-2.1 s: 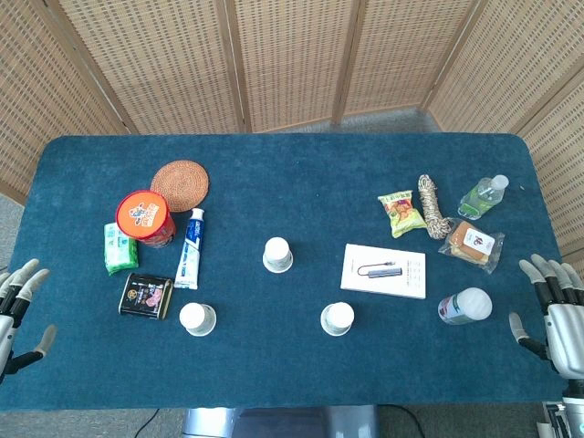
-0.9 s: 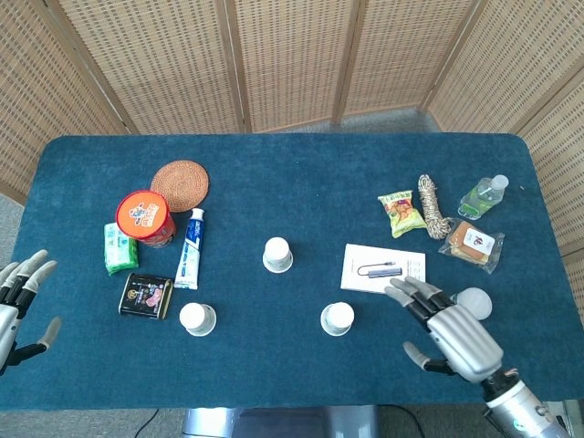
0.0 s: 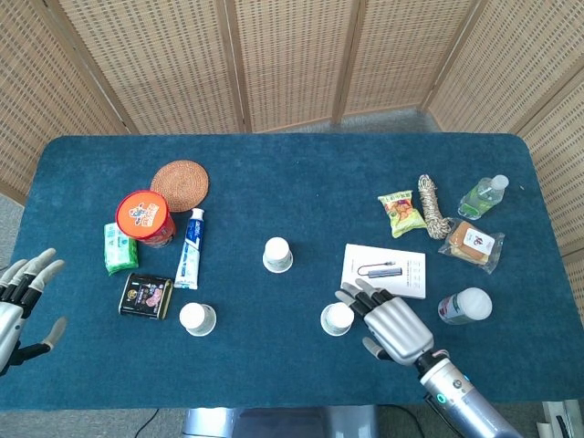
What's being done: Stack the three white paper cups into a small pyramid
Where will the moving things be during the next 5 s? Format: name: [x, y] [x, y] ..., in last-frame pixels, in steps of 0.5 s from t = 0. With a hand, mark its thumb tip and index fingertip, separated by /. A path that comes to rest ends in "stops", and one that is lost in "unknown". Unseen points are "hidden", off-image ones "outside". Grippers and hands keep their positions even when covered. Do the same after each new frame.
white paper cup: [338, 318] [338, 318] [338, 318] [338, 319] [336, 320] [326, 318] [305, 312] [298, 303] [302, 297] stops
left robot hand: [64, 319]/[63, 262] [61, 319]/[60, 262] [56, 320]/[54, 263] [51, 321]/[48, 264] [50, 322]/[47, 266] [49, 323]/[47, 266] [46, 323]/[42, 266] [42, 323]/[37, 266] [46, 323]/[42, 266] [60, 321]/[60, 265] [83, 321]/[91, 268]
right robot hand: [365, 340]/[337, 293] [357, 340]/[328, 297] [354, 337]/[325, 297] [348, 336]/[321, 301] [343, 335]/[323, 310] [334, 333]/[313, 308] [314, 327]/[291, 302] [305, 319]/[280, 292] [310, 316]/[281, 284] [329, 303]/[302, 265] [361, 284]/[338, 237]

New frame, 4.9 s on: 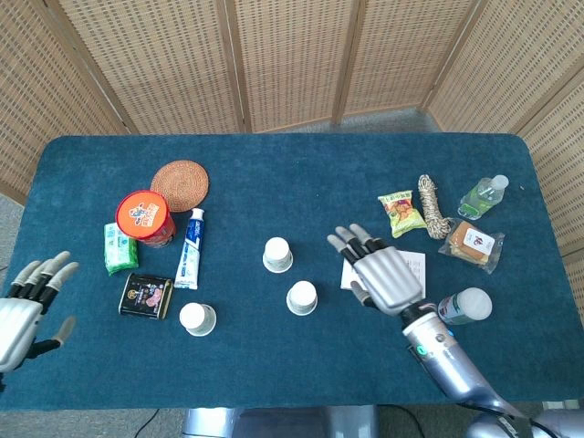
white paper cup: [198, 319] [198, 319] [198, 319] [198, 319] [197, 320] [201, 317] [219, 308] [243, 300] [260, 298] [270, 297] [272, 297]
left robot hand: [72, 318]/[77, 265] [127, 329]/[146, 282] [172, 343]/[199, 303] [189, 340]/[214, 303] [198, 336]/[216, 310] [206, 329]/[223, 307] [225, 320]/[241, 299] [247, 314]/[265, 292] [265, 312]/[282, 293] [270, 314]/[290, 291] [270, 318]/[296, 284]
right robot hand: [353, 284]/[329, 238] [391, 285]/[371, 235] [410, 290]/[394, 239] [420, 291]/[406, 238] [425, 290]/[411, 237] [425, 290]/[412, 237] [426, 291]/[413, 237] [431, 292]/[418, 238] [439, 294]/[428, 240] [442, 295]/[432, 241] [443, 297]/[432, 243]

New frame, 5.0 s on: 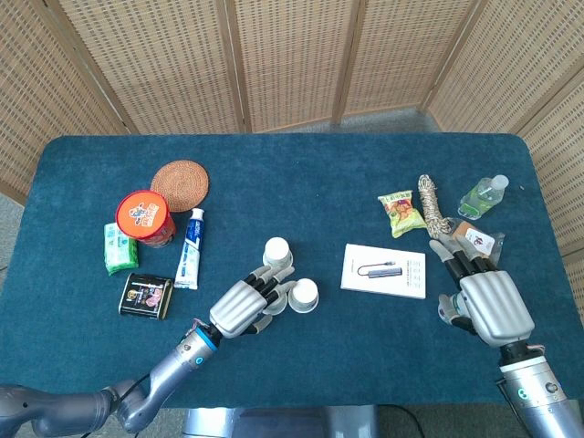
white paper cup: [277, 255] [277, 255] [277, 255] [277, 255] [277, 255] [277, 255] [278, 255] [281, 253] [283, 255] [274, 275] [280, 287]
left robot hand: [270, 318]/[296, 284] [251, 312]/[276, 272] [240, 279]/[266, 240] [254, 271]/[281, 235] [272, 271]/[298, 238] [275, 268]/[294, 244] [277, 266]/[293, 246] [278, 264]/[294, 244] [278, 265]/[295, 245] [267, 287]/[287, 268] [275, 297]/[296, 278]
right robot hand: [443, 297]/[432, 243] [441, 297]/[430, 244] [446, 298]/[436, 244] [461, 298]/[455, 243] [476, 298]/[471, 242] [478, 297]/[475, 240] [478, 296]/[474, 239] [477, 295]/[474, 239] [474, 295]/[470, 239] [471, 296]/[467, 240] [476, 297]/[474, 241]

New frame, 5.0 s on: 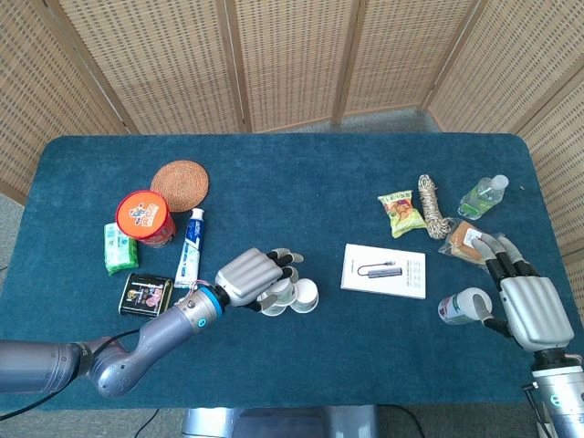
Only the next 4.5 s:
left robot hand: [275, 297]/[296, 278] [277, 301]/[297, 284] [278, 301]/[298, 283] [279, 301]/[301, 281] [280, 302]/[308, 275] [279, 304]/[314, 267] [267, 302]/[302, 260] [220, 301]/[250, 252] [148, 308]/[165, 251] [73, 328]/[74, 267]
right robot hand: [476, 297]/[474, 241] [480, 298]/[476, 241] [482, 298]/[480, 241] [483, 298]/[482, 242] [485, 298]/[484, 241] [486, 297]/[485, 240] [488, 294]/[488, 237] [494, 290]/[495, 233] [503, 286]/[504, 230] [507, 288]/[510, 232]

